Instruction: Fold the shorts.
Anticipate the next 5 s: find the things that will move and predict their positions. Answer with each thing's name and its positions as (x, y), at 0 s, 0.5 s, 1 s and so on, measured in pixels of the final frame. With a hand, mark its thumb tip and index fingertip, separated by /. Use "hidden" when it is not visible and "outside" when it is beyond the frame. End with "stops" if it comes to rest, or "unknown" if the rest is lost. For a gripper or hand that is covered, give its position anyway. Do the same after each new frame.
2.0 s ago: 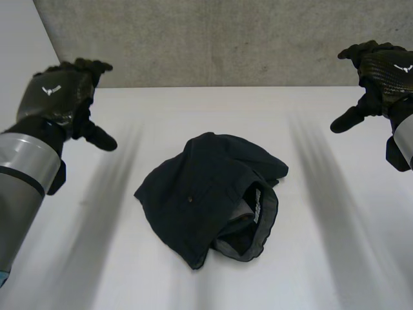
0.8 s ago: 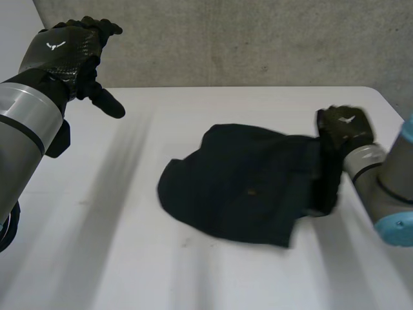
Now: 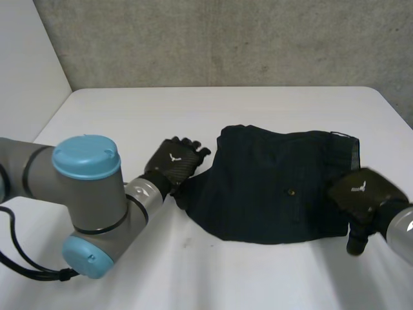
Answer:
dark shorts: (272, 187) (272, 185) (273, 173) (283, 167) (304, 184) (326, 200) (324, 198) (316, 197) (244, 142) (176, 95) (187, 132)
left robot hand: (183, 196)/(208, 152) (188, 205)/(210, 162) (185, 188)/(203, 152) (171, 149)/(182, 115) (149, 103)/(155, 57) (127, 57)/(128, 0) (203, 181)/(208, 121) (238, 227)/(247, 193) outside outside outside
right robot hand: (354, 252)/(330, 192) (329, 250)/(307, 199) (335, 212)/(317, 175) (343, 164)/(331, 135) (337, 122)/(323, 97) (330, 81)/(316, 59) (315, 86)/(300, 63) (313, 81)/(298, 58) outside outside outside

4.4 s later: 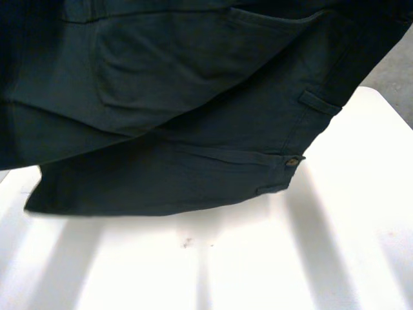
dark shorts: (174, 87) (185, 125) (196, 163) (201, 178) (201, 178) (201, 178) (200, 177) (200, 173) (201, 172) (201, 172) (196, 165)
left robot hand: outside outside (150, 90)/(148, 30) (145, 99)/(145, 36) (131, 200)/(140, 142) (114, 249)/(130, 203) (105, 235)/(121, 197) (108, 230)/(120, 193) (110, 229)/(123, 196) (112, 229)/(126, 199) (77, 188)/(97, 154)
right robot hand: outside outside (285, 110)/(274, 51) (291, 159)/(280, 95) (291, 221)/(275, 167) (288, 232)/(271, 186) (288, 250)/(266, 197) (276, 231)/(259, 188) (276, 221)/(260, 185) (278, 214)/(263, 182) (305, 154)/(286, 126)

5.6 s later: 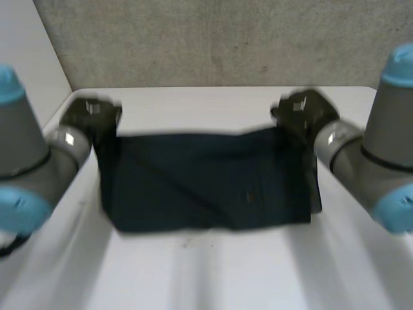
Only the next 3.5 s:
dark shorts: (209, 180) (216, 13) (206, 154) (206, 207) (201, 213) (200, 214) (197, 213) (195, 215)
left robot hand: (108, 143)/(119, 119) outside (114, 203)/(127, 177) (109, 257)/(130, 216) (145, 168)/(165, 122) (155, 162)/(167, 135) (142, 166)/(152, 143) (130, 170)/(140, 143)
right robot hand: (290, 138)/(276, 118) outside (288, 185)/(270, 161) (309, 249)/(284, 219) (300, 250)/(275, 213) (299, 254)/(272, 216) (298, 256)/(271, 218) (299, 258)/(271, 219)

